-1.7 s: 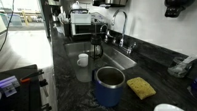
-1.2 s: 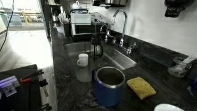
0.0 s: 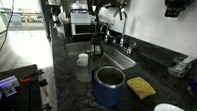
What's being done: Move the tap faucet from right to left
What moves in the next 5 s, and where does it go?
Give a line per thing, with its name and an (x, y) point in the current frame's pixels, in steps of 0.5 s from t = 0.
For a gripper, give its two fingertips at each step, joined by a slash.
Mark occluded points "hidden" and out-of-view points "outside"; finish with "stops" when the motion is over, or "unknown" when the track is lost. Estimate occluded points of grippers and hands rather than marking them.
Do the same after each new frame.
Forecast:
gripper: (121, 20)/(101, 25) (127, 25)/(108, 30) (130, 19)/(113, 27) (128, 20)/(116, 30) (133, 24)/(121, 34) (140, 29)/(127, 39) (140, 34)/(128, 41) (138, 39)/(125, 45) (136, 41)/(126, 45) (136, 43)/(133, 45) (135, 47)/(135, 47)

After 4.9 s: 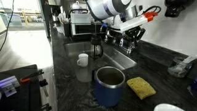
gripper: (136, 46)/(136, 46) (132, 48)/(132, 48) (135, 42)/(133, 42) (139, 35)/(129, 39) (139, 36)/(125, 40) (139, 40)/(125, 42) (137, 44)/(126, 45) (136, 45)/(132, 46) (135, 45)/(135, 45) (135, 45)/(135, 45) (130, 44)/(130, 44)

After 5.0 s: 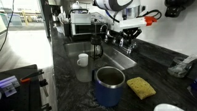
gripper: (130, 44)/(130, 44) (127, 42)/(125, 42) (139, 32)/(128, 35) (142, 27)/(126, 32) (140, 31)/(124, 35) (139, 37)/(124, 39) (139, 40)/(124, 41) (139, 41)/(126, 42) (139, 41)/(125, 43) (138, 42)/(125, 43) (140, 42)/(127, 44)

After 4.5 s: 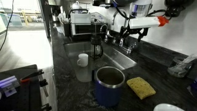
chrome tap handle: (132, 47) (132, 47) (132, 47) (132, 47) (131, 47) (131, 48) (130, 48) (129, 48) (129, 48) stops
gripper: (138, 42)/(125, 43) (140, 42)/(126, 44) (138, 45)/(128, 46) (136, 46)/(132, 46) (135, 46)/(133, 46) (134, 46)/(132, 46) (131, 45)/(129, 45) (130, 45)/(128, 45) (130, 45)/(128, 45) (126, 42)/(120, 43) (129, 36)/(116, 38)

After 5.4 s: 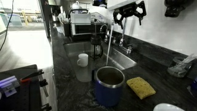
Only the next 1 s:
gripper: (140, 24)/(123, 29) (126, 20)/(110, 21) (125, 22)/(109, 23)

